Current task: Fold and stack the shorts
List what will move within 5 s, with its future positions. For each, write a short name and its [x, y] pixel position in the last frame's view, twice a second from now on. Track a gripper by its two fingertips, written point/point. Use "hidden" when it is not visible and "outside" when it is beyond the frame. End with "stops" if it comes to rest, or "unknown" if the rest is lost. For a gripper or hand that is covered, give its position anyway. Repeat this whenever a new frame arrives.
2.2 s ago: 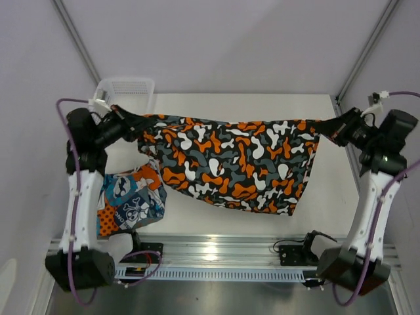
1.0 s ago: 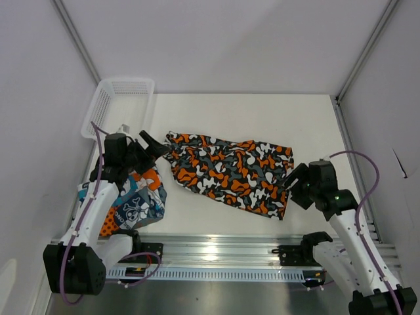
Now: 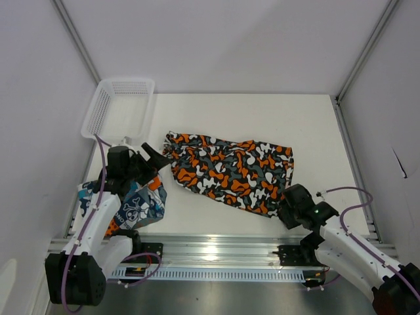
orange camouflage shorts: [233, 171] [233, 165] [248, 164] [248, 163] [250, 162] [246, 161] [241, 160] [241, 157] stops
robot's left gripper: [157, 173]/[170, 160] [159, 179]/[172, 166] [176, 185]/[191, 176] [187, 188]/[202, 183] [201, 179]/[212, 175] [210, 175]/[210, 175] [188, 154]/[188, 154] [181, 146]/[194, 140] [184, 166]/[198, 160] [192, 167]/[205, 165] [197, 164]/[208, 160]
robot's right gripper: [277, 206]/[282, 218] [295, 189]/[295, 189] [317, 173]/[317, 173] [313, 166]/[313, 166] [313, 162]/[313, 162] [313, 164]/[313, 164] [315, 166]/[315, 166] [314, 155]/[314, 155] [311, 152]/[311, 152] stops

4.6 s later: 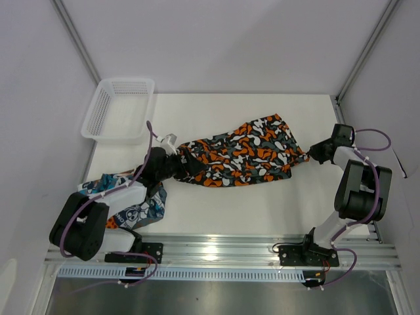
orange camouflage shorts: [241, 156] [241, 156] [241, 156] [240, 152] [238, 144] [237, 135] [228, 144] [238, 156] [230, 125] [223, 168] [221, 187]
robot's left gripper: [192, 168]/[206, 165] [200, 163]/[208, 159] [206, 166]/[209, 164] [205, 165]/[205, 165] [190, 130]/[190, 130] [174, 100]/[174, 100] [137, 127]/[137, 127] [178, 89]/[178, 89] [143, 115]/[143, 115] [129, 121]/[129, 121] [188, 121]/[188, 121]
robot's right gripper: [310, 152]/[310, 152] [309, 150]/[309, 150] [309, 151]/[309, 151] [310, 153]/[310, 153] [322, 132]/[322, 132] [358, 88]/[358, 88] [371, 97]/[371, 97] [354, 76]/[354, 76] [354, 101]/[354, 101] [379, 119]/[379, 119] [312, 137]/[312, 137]

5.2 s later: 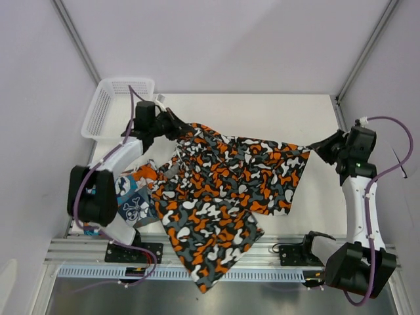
orange camouflage shorts: [221, 190] [224, 179] [228, 155] [228, 154] [228, 154] [228, 154] [231, 158] [233, 163] stops
robot's left gripper: [193, 129]/[193, 129] [205, 98]/[207, 95] [188, 101]/[199, 89] [174, 115]/[190, 106] [177, 122]/[194, 118] [179, 122]/[196, 119] [180, 125]/[196, 122] [185, 125]/[199, 124] [197, 124]/[205, 125] [200, 128]/[208, 129] [204, 132]/[204, 132]
robot's right gripper: [312, 145]/[312, 145] [316, 133]/[316, 133] [316, 111]/[324, 124] [265, 139]/[274, 144] [252, 175]/[263, 177] [255, 190]/[264, 191] [261, 189]/[261, 189] [270, 197]/[270, 197] [271, 199]/[271, 199] stops

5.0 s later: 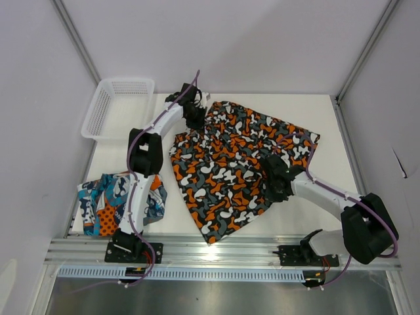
robot's left gripper: [204, 132]/[204, 132] [191, 126]/[191, 126] [188, 122]/[197, 121] [188, 122]/[199, 121] [189, 122]/[200, 122] [189, 122]/[201, 122] [187, 124]/[199, 123] [170, 121]/[186, 119] [170, 123]/[185, 121] [171, 123]/[185, 121] [172, 126]/[186, 124]
robot's right gripper: [271, 200]/[271, 200] [272, 204]/[272, 204] [269, 206]/[280, 207] [277, 179]/[290, 184] [276, 169]/[287, 173] [276, 194]/[278, 194] [271, 189]/[279, 192] [241, 188]/[253, 188] [199, 219]/[209, 212] [197, 236]/[205, 228] [226, 233]/[226, 233]

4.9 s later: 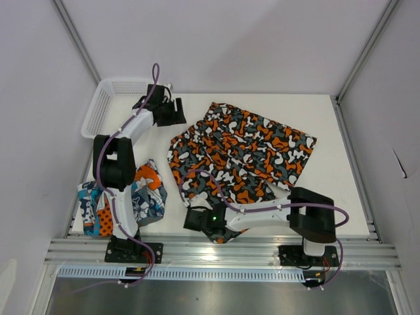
orange camouflage shorts: [234, 166] [246, 171] [249, 176] [249, 177] [249, 177] [248, 177] [247, 178] [246, 178] [245, 179] stops
robot's left gripper: [172, 124]/[186, 122] [173, 144]/[186, 142] [175, 162]/[186, 160] [179, 157]/[187, 154] [197, 163]/[201, 161] [189, 167]/[191, 164] [187, 166]/[190, 163] [168, 165]/[180, 156] [167, 180]/[178, 171] [171, 175]/[178, 169] [171, 171]/[171, 171]
robot's right gripper: [216, 232]/[216, 232] [248, 242]/[248, 242] [264, 250]/[264, 250] [259, 251]/[259, 251] [256, 251]/[256, 251] [255, 253]/[255, 253] [253, 255]/[253, 255] [249, 256]/[249, 256] [246, 255]/[246, 254] [241, 255]/[242, 254] [239, 261]/[239, 261]

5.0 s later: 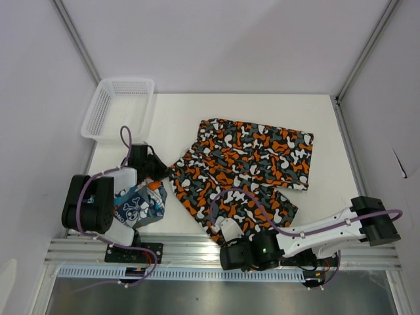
orange camouflage shorts: [242, 180] [238, 180] [238, 180] [234, 179] [229, 176] [231, 168] [233, 163] [233, 157] [235, 152] stops
robot's left gripper: [173, 172]/[173, 172] [169, 175]/[169, 175] [168, 175]/[168, 175] [165, 180]/[165, 180] [159, 171]/[159, 171] [153, 154]/[153, 154] [155, 142]/[155, 142] [156, 131]/[156, 131] [163, 124]/[163, 124] [170, 121]/[170, 121] [178, 121]/[177, 115]
robot's right gripper: [240, 259]/[240, 259] [234, 269]/[242, 260] [237, 268]/[242, 262] [239, 274]/[239, 274] [240, 252]/[240, 252] [255, 194]/[255, 194] [271, 158]/[271, 158] [275, 139]/[275, 139] [283, 126]/[283, 126] [284, 124]/[284, 124] [285, 131]/[285, 131]

